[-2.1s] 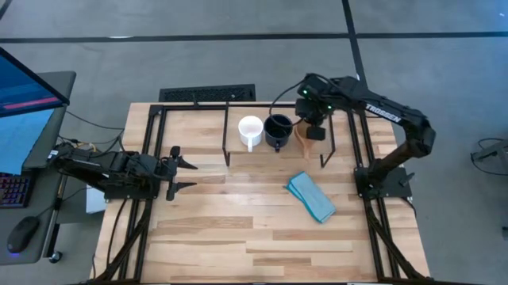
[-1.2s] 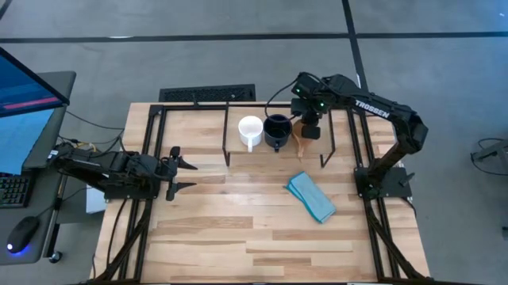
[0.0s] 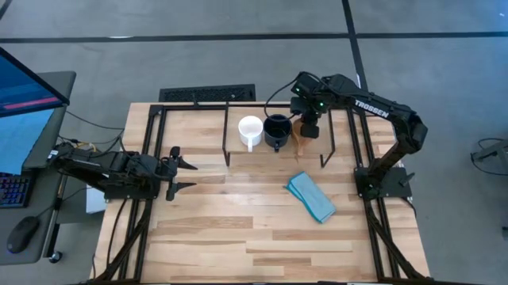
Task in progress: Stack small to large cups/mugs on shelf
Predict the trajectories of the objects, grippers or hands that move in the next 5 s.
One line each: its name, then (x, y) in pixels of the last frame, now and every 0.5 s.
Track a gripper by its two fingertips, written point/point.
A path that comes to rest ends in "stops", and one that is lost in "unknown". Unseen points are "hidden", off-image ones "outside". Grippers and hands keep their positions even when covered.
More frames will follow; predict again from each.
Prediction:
robot's right gripper: (301, 122)/(302, 118) (301, 120)/(301, 117) (299, 121)/(299, 117) (299, 121)/(299, 114) (299, 121)/(301, 111) (296, 124)/(296, 113) (293, 129)/(294, 118) (293, 129)/(294, 118) (296, 127)/(296, 116) (301, 123)/(303, 112) (307, 136)/(309, 125)

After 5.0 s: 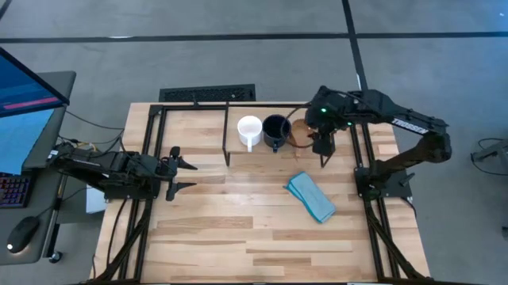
robot's left gripper: (198, 170)/(197, 184) (199, 168)/(198, 182) (199, 168)/(198, 182) (199, 161)/(200, 175) (198, 152)/(199, 156) (197, 142)/(197, 142) (195, 134)/(195, 135) (196, 134)/(196, 134) (194, 131)/(194, 131) stops
robot's right gripper: (307, 136)/(309, 125) (318, 140)/(319, 132) (326, 141)/(326, 139) (328, 140)/(328, 139) (328, 137)/(328, 136) (329, 131)/(329, 131) (340, 126)/(340, 126) (335, 123)/(335, 123) (336, 120)/(336, 120) stops

